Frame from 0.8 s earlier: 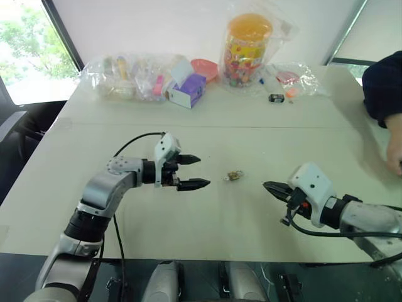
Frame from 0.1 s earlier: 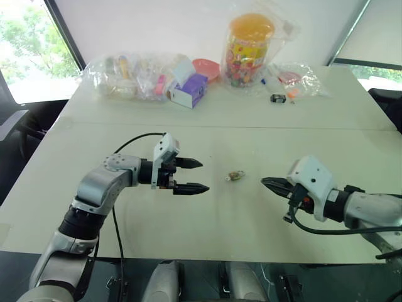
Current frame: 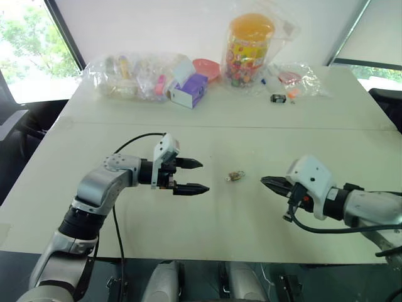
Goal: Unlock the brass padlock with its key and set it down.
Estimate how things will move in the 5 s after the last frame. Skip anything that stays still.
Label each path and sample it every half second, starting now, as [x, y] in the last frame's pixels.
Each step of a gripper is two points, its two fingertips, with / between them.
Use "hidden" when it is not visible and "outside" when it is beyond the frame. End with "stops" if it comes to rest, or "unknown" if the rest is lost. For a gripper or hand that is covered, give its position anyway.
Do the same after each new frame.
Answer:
brass padlock: [236, 176] [236, 176] [236, 176] [233, 175] [230, 164] [225, 161] [224, 164] [226, 168] stops
small silver key: [227, 179] [227, 179] [227, 179] [225, 176] [220, 164] [214, 161] [213, 164] [214, 169] [213, 170] [212, 167] hidden
left gripper: [203, 165]/[210, 188] [200, 167]/[206, 191] [195, 166]/[202, 191] [192, 164]/[200, 189] [197, 160]/[206, 182] [207, 158]/[213, 174] [213, 162]/[216, 169] [217, 168]/[217, 171] [216, 167]/[219, 175] [215, 164]/[221, 174] [219, 163]/[224, 171]
right gripper: [261, 178]/[260, 181] [254, 168]/[247, 184] [240, 167]/[236, 189] [232, 168]/[230, 184] [228, 159]/[227, 169] [223, 155]/[222, 166] [221, 158]/[221, 169] [222, 162]/[222, 173] stops

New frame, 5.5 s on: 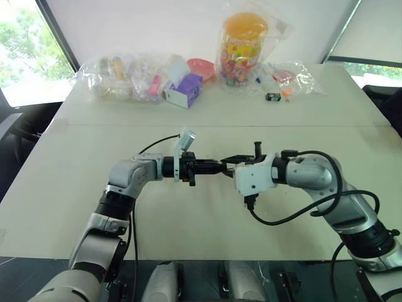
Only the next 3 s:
brass padlock: [224, 167] [220, 168] [220, 169] [220, 169] [221, 169] [231, 171] [242, 172]
left gripper: [225, 164]/[227, 169] [221, 166]/[222, 171] [220, 167]/[221, 172] [221, 167]/[221, 172] [222, 166]/[222, 170] [232, 168]/[233, 172] [242, 169]/[244, 172]
right gripper: [220, 160]/[222, 172] [230, 147]/[225, 174] [230, 150]/[227, 160] [226, 157]/[226, 160] [228, 166]/[227, 170] [243, 176]/[241, 179] [255, 177]/[253, 179]

